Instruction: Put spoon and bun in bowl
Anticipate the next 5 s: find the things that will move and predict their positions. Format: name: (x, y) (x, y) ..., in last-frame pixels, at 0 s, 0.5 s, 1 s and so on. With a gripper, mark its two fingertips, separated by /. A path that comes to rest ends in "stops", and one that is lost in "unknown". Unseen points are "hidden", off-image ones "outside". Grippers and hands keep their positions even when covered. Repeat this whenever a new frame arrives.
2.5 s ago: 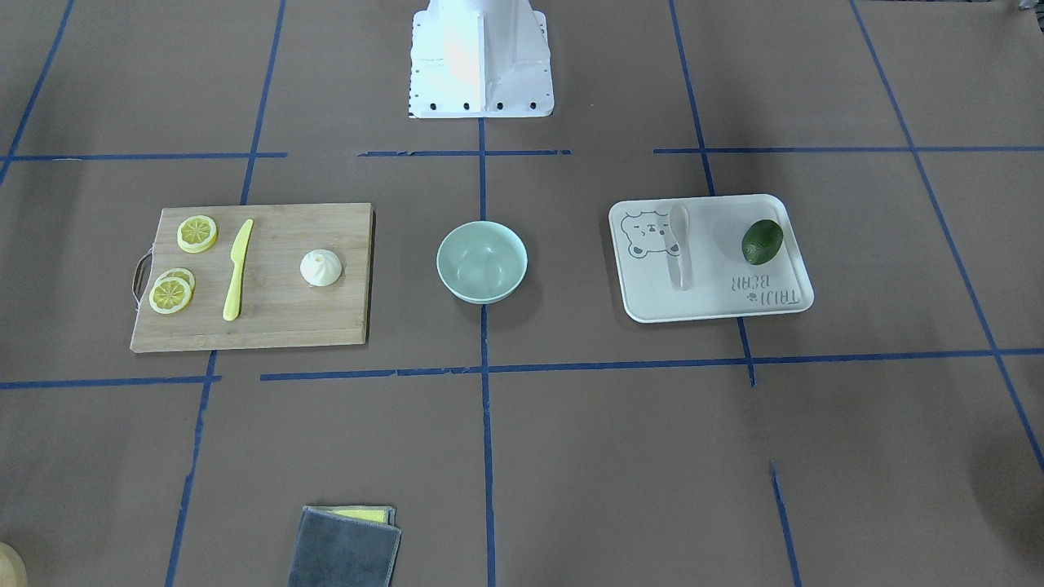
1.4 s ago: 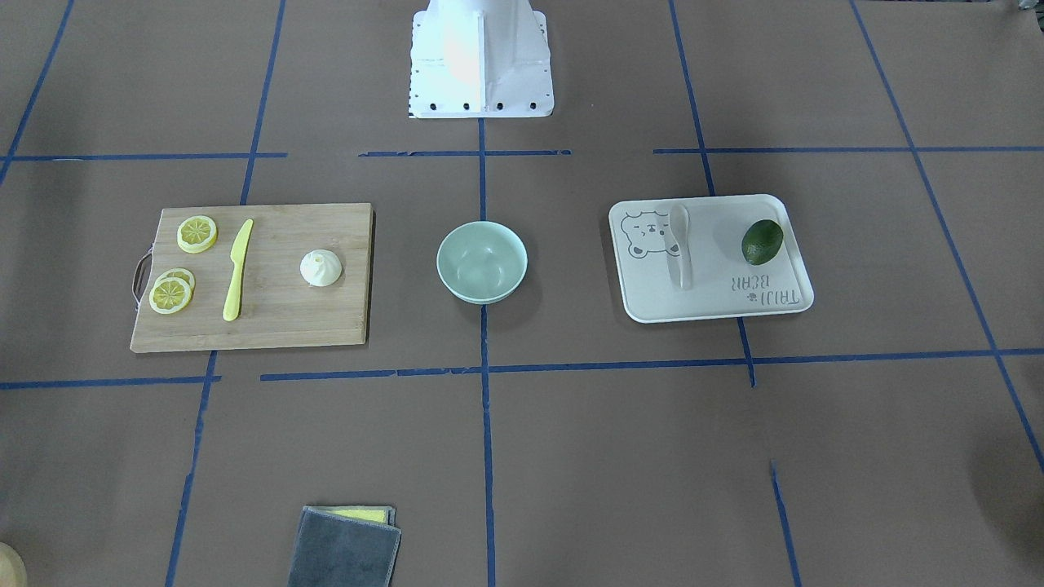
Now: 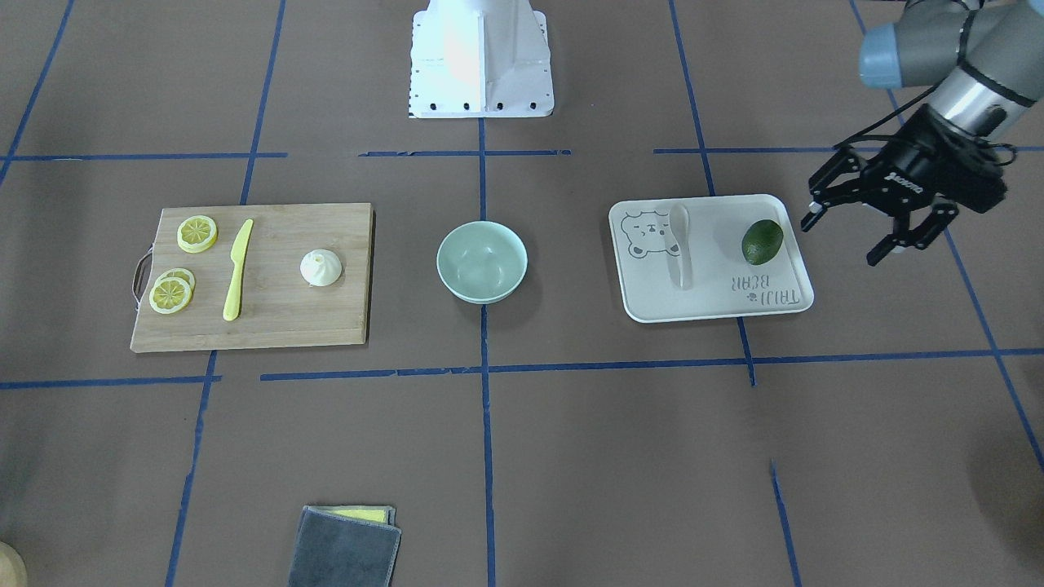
white spoon: (680, 245) (680, 245) (680, 245) (680, 245) (680, 245) (678, 245) (624, 254) (570, 262) (517, 271) (509, 274) (501, 277)
robot's left gripper: (870, 262)/(807, 231) (782, 270)/(724, 260) (711, 259)/(668, 257) (694, 260)/(660, 259) (692, 261)/(669, 261) (689, 262)/(674, 262) (673, 260)/(664, 260) (619, 268)/(609, 270) (531, 276)/(522, 280) (514, 271)/(503, 276) (568, 230)/(515, 236)

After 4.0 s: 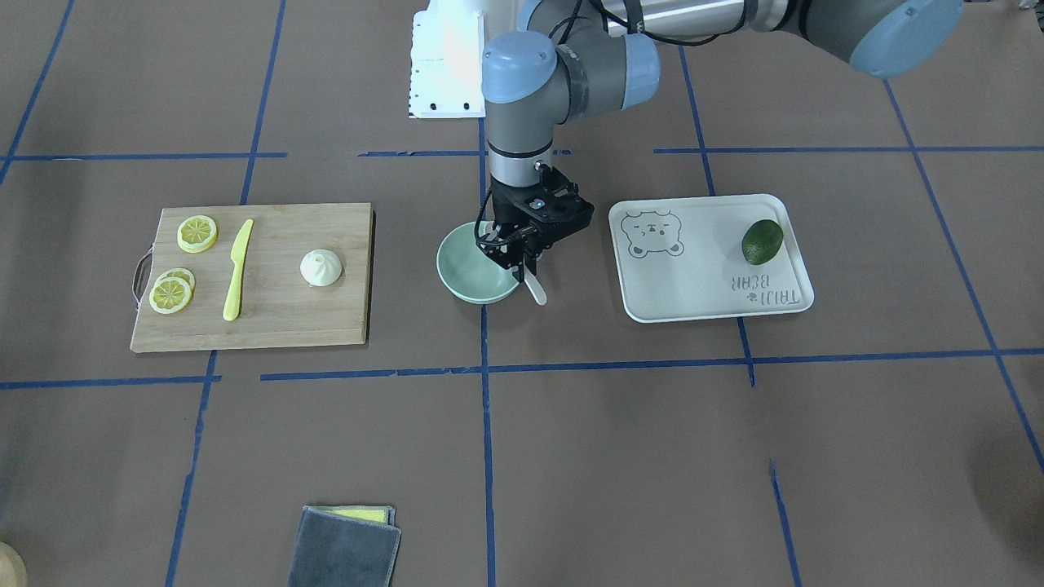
white spoon: (517, 271) (509, 274) (501, 277) stops
white bun: (321, 267) (321, 267) (321, 267) (321, 267) (321, 267) (321, 267) (321, 267) (321, 267) (321, 267) (328, 265) (365, 253)
robot's left gripper: (531, 276)/(522, 280) (514, 271)/(503, 276) (567, 231)/(514, 237) (660, 239)/(596, 227) (896, 278)/(821, 255) outside/(1031, 229) outside outside stops
robot's right gripper: outside outside outside outside (94, 253)/(18, 281) (250, 235)/(179, 255) (330, 227)/(265, 241) (345, 244)/(288, 255) (341, 260)/(292, 270) (327, 265)/(307, 269) (326, 263)/(322, 264)

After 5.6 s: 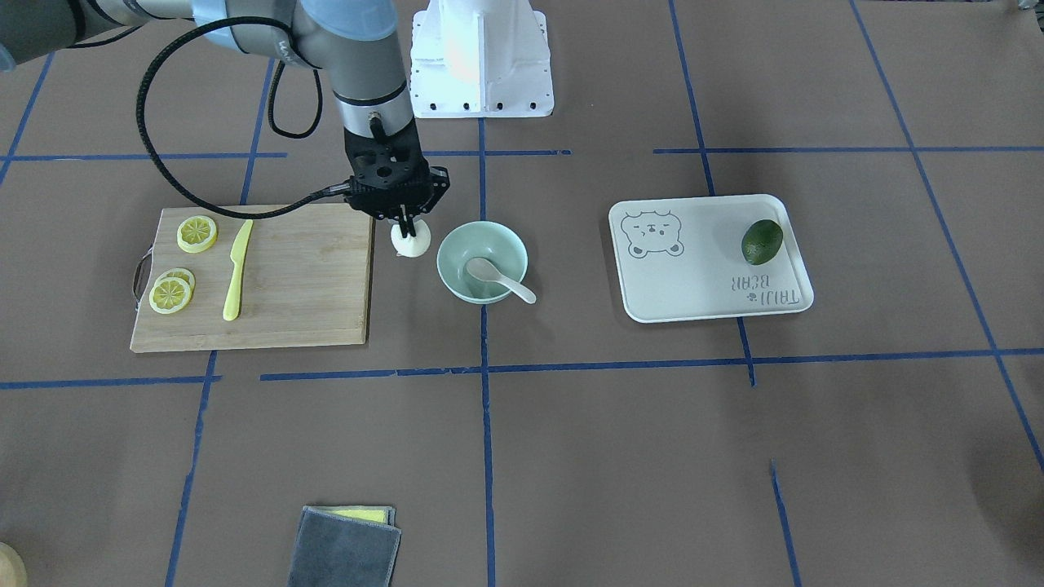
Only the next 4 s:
white bun: (411, 238) (428, 246) (446, 254) (463, 262) stops
robot's right gripper: (411, 235)/(407, 236) (472, 246)/(467, 246) (491, 250)/(437, 255) (357, 296)/(284, 312) (68, 329)/outside outside outside outside outside

